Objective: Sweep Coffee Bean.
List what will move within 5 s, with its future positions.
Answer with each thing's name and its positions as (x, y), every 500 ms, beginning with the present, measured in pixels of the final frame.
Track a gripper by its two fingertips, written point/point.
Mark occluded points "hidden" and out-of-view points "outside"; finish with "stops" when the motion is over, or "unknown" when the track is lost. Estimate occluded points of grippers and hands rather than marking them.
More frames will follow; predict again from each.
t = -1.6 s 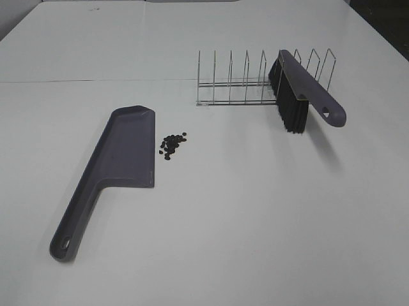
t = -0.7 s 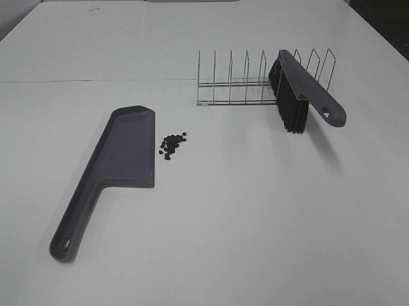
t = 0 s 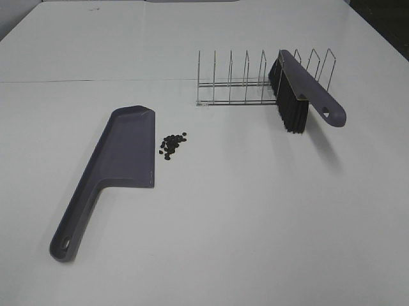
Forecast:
left gripper: outside outside outside outside outside outside outside (25, 157)/(76, 153) (40, 182)/(91, 181) (57, 209)/(103, 212) (66, 215)/(100, 218)

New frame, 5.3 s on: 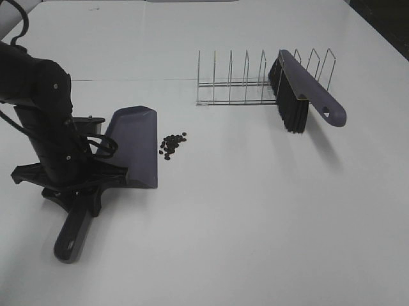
gray dustpan: (116, 168) (113, 154) stops
gray brush with black bristles: (302, 92) (302, 92) (302, 92) (302, 92) (302, 92) (302, 92) (302, 92) (302, 92) (302, 92) (305, 90) (320, 45)
left gripper: (71, 214)/(95, 216) (65, 198)/(91, 201) (65, 198)/(91, 201) (66, 196)/(93, 199) stops
right gripper: outside outside outside outside outside (277, 54)/(313, 47) (283, 65)/(317, 61) (284, 77)/(314, 76) (286, 88)/(309, 85) (288, 89)/(309, 85) (302, 43)/(325, 38)

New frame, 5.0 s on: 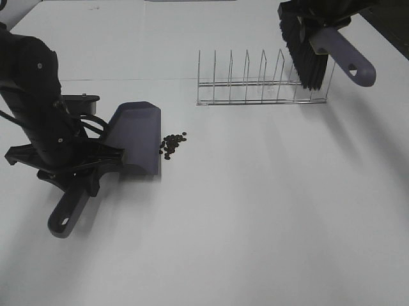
gray dustpan: (116, 154) (116, 154) (113, 156) (131, 159) stops
gray brush with black bristles: (320, 45) (339, 28) (330, 49) (289, 115) (242, 146) (188, 158) (179, 125) (219, 92) (220, 117) (221, 142) (263, 120)
pile of coffee beans: (172, 144) (172, 144) (172, 144) (174, 144) (177, 144) hidden (129, 149) stops
left gripper: (66, 194)/(93, 197) (66, 194)/(93, 197) (63, 196)/(89, 199) (83, 203)/(107, 206) (86, 202)/(111, 205) stops
right gripper: (302, 43)/(325, 38) (317, 25)/(341, 18) (306, 46)/(332, 39) (260, 108)/(284, 103) (216, 139)/(236, 133) (164, 153)/(184, 147) (156, 124)/(176, 116) (194, 90)/(215, 83) (194, 115)/(215, 107) (194, 139)/(215, 131) (237, 116)/(259, 108)

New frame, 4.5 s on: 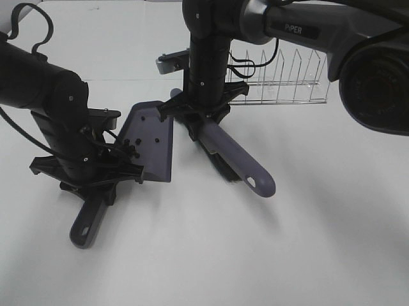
gray brush with black bristles: (221, 144) (266, 119) (311, 93) (346, 80) (338, 116) (324, 117) (315, 111) (307, 101) (298, 94) stops
right gripper: (194, 141)/(215, 133) (240, 114)/(262, 106) (286, 88)/(310, 80) (321, 74)/(347, 67) (314, 110)/(338, 104) (302, 110)/(324, 105) (295, 104)/(318, 99) (289, 93)/(311, 90) (281, 88)/(313, 84) (281, 63)/(323, 59) (281, 25)/(329, 22)

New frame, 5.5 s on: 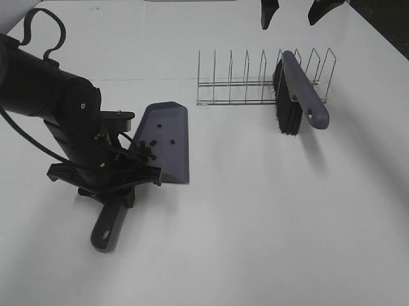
gray dustpan: (150, 160) (142, 163) stops
left gripper: (105, 205)/(129, 208) (75, 183)/(120, 189) (39, 147)/(97, 157) outside outside outside outside outside outside outside outside
right gripper: (265, 29)/(311, 25) (270, 19)/(317, 15) (299, 26)/(351, 21) (350, 82)/(408, 75) outside outside outside outside outside outside outside

